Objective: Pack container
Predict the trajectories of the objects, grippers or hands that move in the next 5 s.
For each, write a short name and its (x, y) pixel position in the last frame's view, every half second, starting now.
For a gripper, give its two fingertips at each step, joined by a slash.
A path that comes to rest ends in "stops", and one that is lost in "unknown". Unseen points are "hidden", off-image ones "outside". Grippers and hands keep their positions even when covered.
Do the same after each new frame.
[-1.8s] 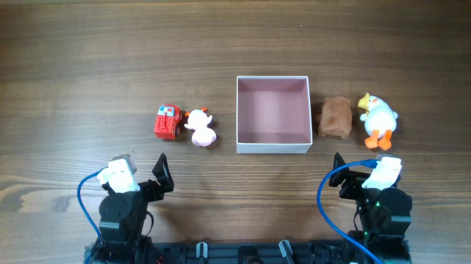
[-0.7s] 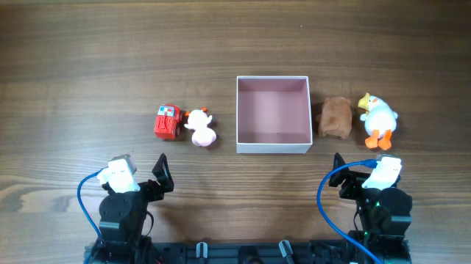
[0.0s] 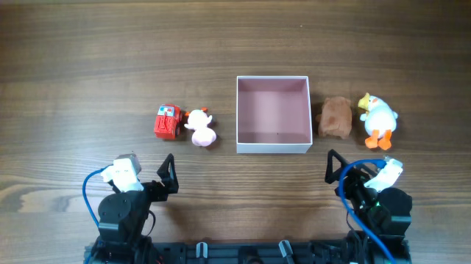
brown plush animal: (336, 117) (336, 117) (336, 117) (334, 117) (334, 119) (293, 109) (253, 104) (254, 108) stops
white plush duck: (379, 121) (379, 121) (379, 121) (379, 121) (379, 121) (379, 121) (379, 121) hidden (379, 121) (377, 123) (335, 98)
robot's left gripper: (136, 159)/(170, 155) (127, 136)/(164, 130) (138, 120)/(173, 111) stops
robot's right gripper: (332, 152)/(356, 163) (331, 125)/(357, 136) (333, 110)/(366, 123) (325, 111)/(354, 122) (325, 114)/(339, 118) (307, 81)/(313, 82) (243, 104)/(264, 105) (264, 85)/(290, 87) (394, 101)/(424, 128) (372, 125)/(380, 131) (332, 92)/(340, 95)

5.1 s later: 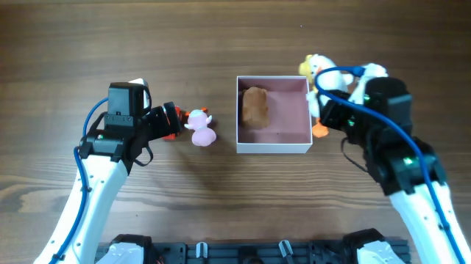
white plush duck: (325, 92) (284, 97) (286, 102) stops
red toy truck: (168, 122) (168, 122) (168, 122) (168, 122) (168, 122) (169, 122) (170, 122) (171, 121) (190, 117) (245, 110) (266, 121)
robot's left gripper: (140, 123)/(175, 114) (140, 123)/(175, 114) (140, 123)/(175, 114) (140, 123)/(175, 114) (153, 128)/(186, 119) (151, 114)/(180, 115) (157, 126)/(181, 128) (157, 127)/(181, 129) (159, 131)/(178, 133) (224, 86)/(244, 101) (249, 116)/(263, 133)
robot's right gripper: (318, 93)/(326, 96) (279, 98)/(290, 101) (279, 100)/(300, 105) (311, 82)/(342, 91) (376, 108)/(402, 137) stops

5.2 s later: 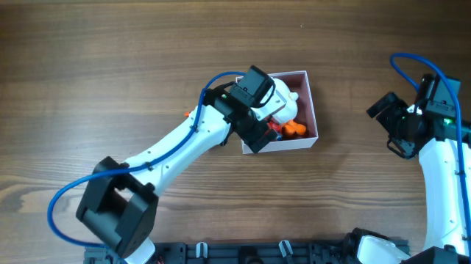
pink toy duck: (200, 127) hidden (200, 127) (202, 127) (205, 128) (203, 131) (215, 132) (249, 128) (284, 123) (297, 121) (300, 122)
robot's left gripper: (245, 111)/(267, 139) (186, 124)/(213, 136) (181, 129)/(205, 122) (194, 124)/(203, 123) (201, 94)/(223, 96) (196, 124)/(207, 123) (226, 86)/(226, 86) (294, 102)/(302, 115) (283, 92)/(302, 119) (249, 118)/(258, 126) (253, 103)/(266, 113)

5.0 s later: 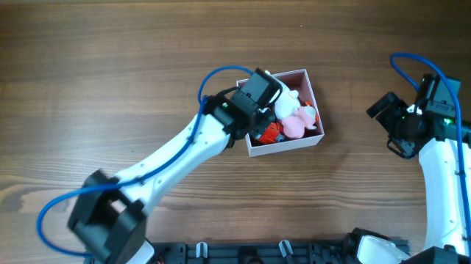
robot's left gripper: (251, 106)/(263, 116) (258, 127)/(265, 133) (281, 102)/(296, 117) (288, 116)/(302, 130) (183, 71)/(228, 79) (105, 76)/(148, 63) stops
robot's right gripper: (374, 109)/(399, 138) (374, 109)/(399, 138) (374, 109)/(399, 138) (374, 109)/(399, 138) (375, 107)/(400, 135) (375, 107)/(400, 135) (398, 104)/(427, 132) (376, 138)/(422, 147) (341, 158)/(378, 162) stops

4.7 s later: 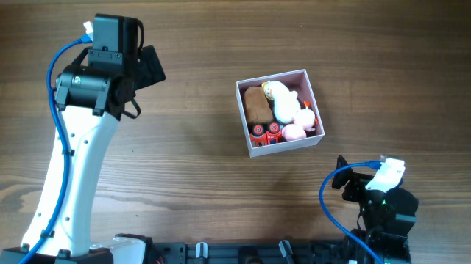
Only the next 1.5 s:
robot's left gripper: (106, 77)/(149, 64) (93, 75)/(141, 62) (123, 151)/(162, 149) (138, 159)/(174, 160)

